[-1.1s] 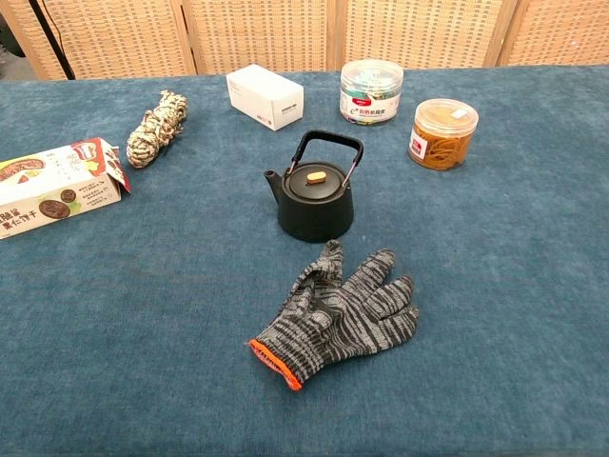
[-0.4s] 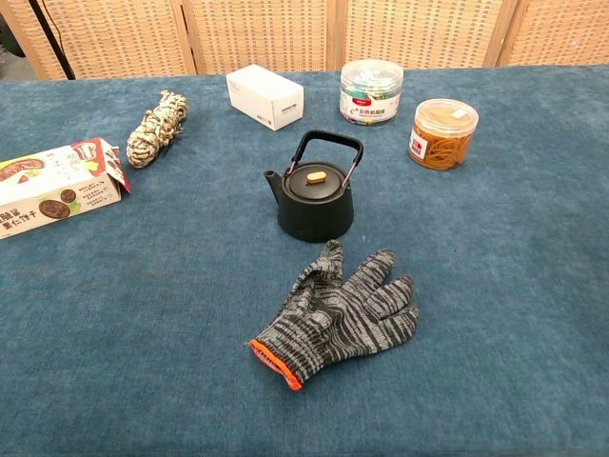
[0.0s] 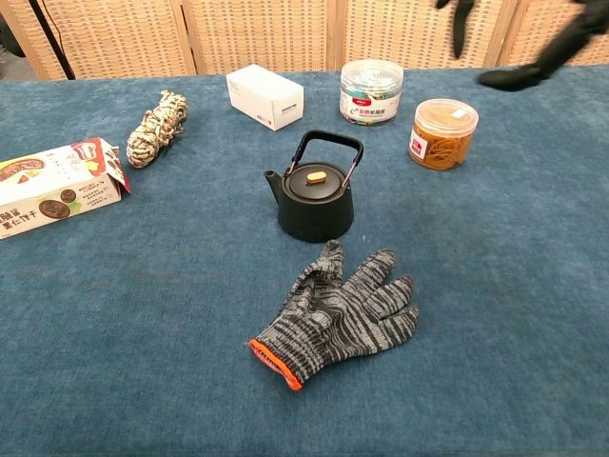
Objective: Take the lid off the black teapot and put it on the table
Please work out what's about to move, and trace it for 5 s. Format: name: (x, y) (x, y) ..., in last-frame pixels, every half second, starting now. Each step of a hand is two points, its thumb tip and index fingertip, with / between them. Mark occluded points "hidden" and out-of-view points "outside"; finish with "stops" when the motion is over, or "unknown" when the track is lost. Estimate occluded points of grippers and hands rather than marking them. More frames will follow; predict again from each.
black teapot lid with wooden knob: (315, 182) (315, 182) (315, 182) (315, 182) (315, 182) (315, 182) (315, 182) (314, 176) (329, 149) (402, 107) (447, 175)
five-fingered robot hand: (481, 79)/(458, 55) (310, 131)/(298, 119) (299, 152)/(291, 142) (304, 176)/(295, 165) (316, 180)/(309, 172) (319, 183)/(312, 172) (322, 182)/(316, 171) (320, 175)/(315, 164) (336, 147)/(330, 135) (410, 105)/(406, 92) (460, 161)/(451, 143)

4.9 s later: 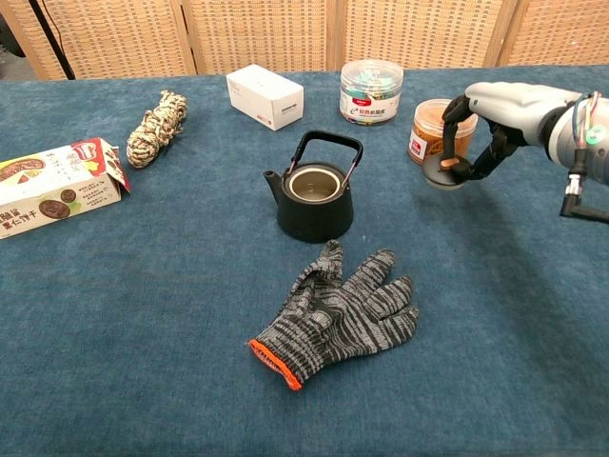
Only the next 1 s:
black teapot lid with wooden knob: (446, 170) (449, 195) (450, 205)
five-fingered robot hand: (454, 169)/(448, 157) (485, 130)/(462, 88) outside

